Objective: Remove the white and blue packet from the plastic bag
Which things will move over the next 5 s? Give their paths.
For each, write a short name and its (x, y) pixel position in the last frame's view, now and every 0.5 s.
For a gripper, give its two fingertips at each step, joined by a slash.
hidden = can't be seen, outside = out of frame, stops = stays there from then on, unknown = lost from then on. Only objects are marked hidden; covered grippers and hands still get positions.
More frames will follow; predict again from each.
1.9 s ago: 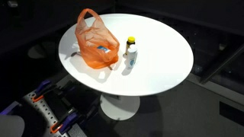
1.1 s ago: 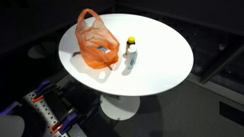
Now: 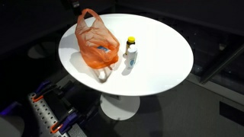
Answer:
gripper: (79, 16)/(70, 11) (86, 20)/(76, 15) (88, 28)/(79, 21) (99, 34)/(90, 26) (106, 45)/(97, 36) (108, 53)/(99, 43) (107, 55)/(99, 46) (109, 51)/(100, 43) (109, 47)/(100, 40) (107, 51)/(98, 44) (106, 53)/(99, 44)

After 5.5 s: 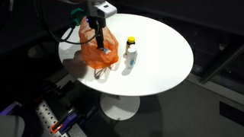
white and blue packet: (103, 51) (103, 51) (103, 51) (104, 52) (104, 52) (104, 52) (104, 52) (104, 52) (102, 44) (101, 37) (109, 34)
gripper: (102, 53)/(101, 44) (100, 54)/(103, 45) (100, 56)/(104, 47) (101, 57)/(105, 48) (102, 57)/(107, 47) (102, 57)/(107, 48) (101, 59)/(107, 50) (104, 55)/(106, 51) (103, 45)/(105, 41) (101, 37)/(103, 32) (110, 33)/(112, 28)

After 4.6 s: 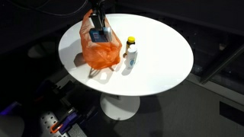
white and blue packet: (101, 35) (111, 34) (121, 49) (125, 61) (127, 67) (124, 73) (122, 75) stops
gripper: (102, 35)/(104, 31) (113, 35)/(115, 29) (121, 50)/(125, 44) (126, 63)/(129, 56) (128, 69)/(130, 62) (124, 75)/(126, 68) (124, 76)/(125, 65) (124, 65)/(124, 51) (114, 49)/(109, 35) (103, 23)/(90, 14) outside

